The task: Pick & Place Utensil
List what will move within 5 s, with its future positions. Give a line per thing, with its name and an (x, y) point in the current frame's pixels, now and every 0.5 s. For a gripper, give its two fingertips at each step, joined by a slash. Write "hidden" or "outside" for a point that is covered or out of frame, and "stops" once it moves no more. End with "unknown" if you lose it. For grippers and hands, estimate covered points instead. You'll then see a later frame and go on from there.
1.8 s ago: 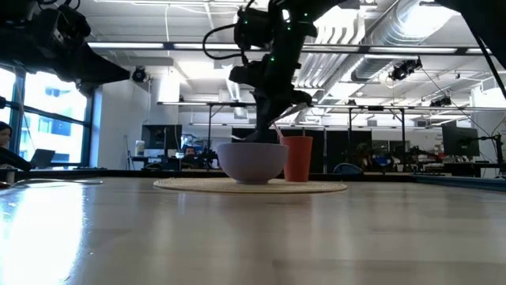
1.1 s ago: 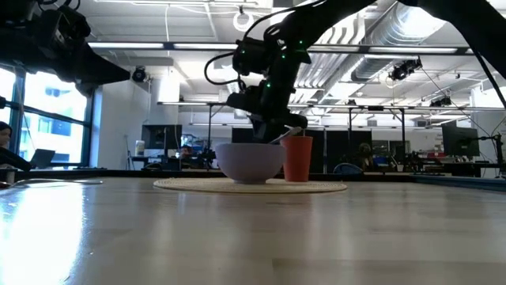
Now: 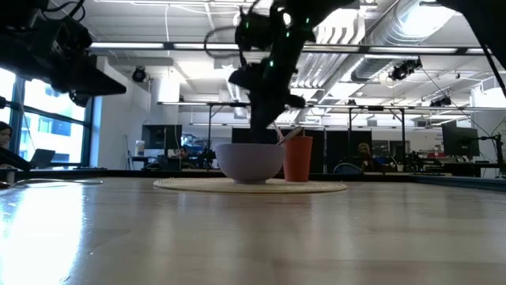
metal fork: (58, 182) (58, 182) (58, 182) (58, 182) (58, 182) (70, 178) (123, 150) (177, 147) (231, 144) (260, 142) (265, 146)
robot's left gripper: (126, 91)/(125, 90) (120, 123)/(119, 113) (77, 163)/(85, 161) (48, 178)/(56, 180) (35, 182)/(38, 183) (55, 176)/(56, 176) (141, 143)/(141, 143) (218, 100)/(218, 100) (264, 116)/(264, 116) (270, 136)/(270, 136) (267, 146)/(268, 146)
robot's right gripper: (252, 134)/(256, 135) (243, 81)/(248, 82) (241, 60)/(246, 62) (242, 58)/(247, 60) (248, 59)/(253, 61) (287, 62)/(291, 62) (320, 46)/(324, 45) (329, 39)/(333, 39) (365, 72)/(367, 70) (367, 78)/(370, 75) (367, 77)/(369, 75)

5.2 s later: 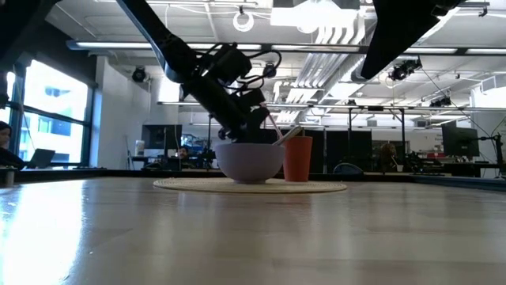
robot's left gripper: (267, 150)/(268, 150) (263, 153)/(267, 152) (247, 106)/(250, 104) (207, 68)/(208, 63) (160, 48)/(159, 41) (138, 39)/(135, 32) (133, 38)/(128, 32) (132, 44)/(128, 38) (132, 45)/(128, 39) (131, 55)/(126, 50) (128, 65)/(124, 60)
robot's right gripper: (367, 77)/(369, 75) (366, 77)/(368, 75) (367, 99)/(366, 97) (268, 124)/(268, 124) (316, 41)/(315, 41) (370, 19)/(370, 19) (392, 20)/(392, 20) (374, 39)/(374, 39) (396, 12)/(396, 12) (412, 35)/(412, 35) (413, 38)/(413, 38)

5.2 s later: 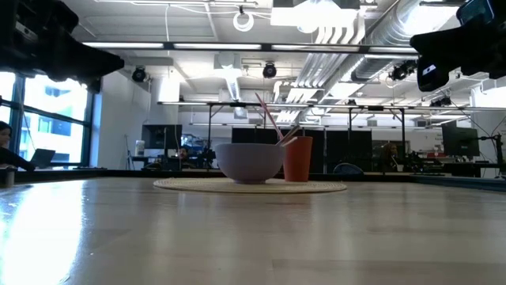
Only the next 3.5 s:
robot's left gripper: (125, 64)/(122, 62) (111, 39)/(111, 39) (121, 62)/(121, 62) stops

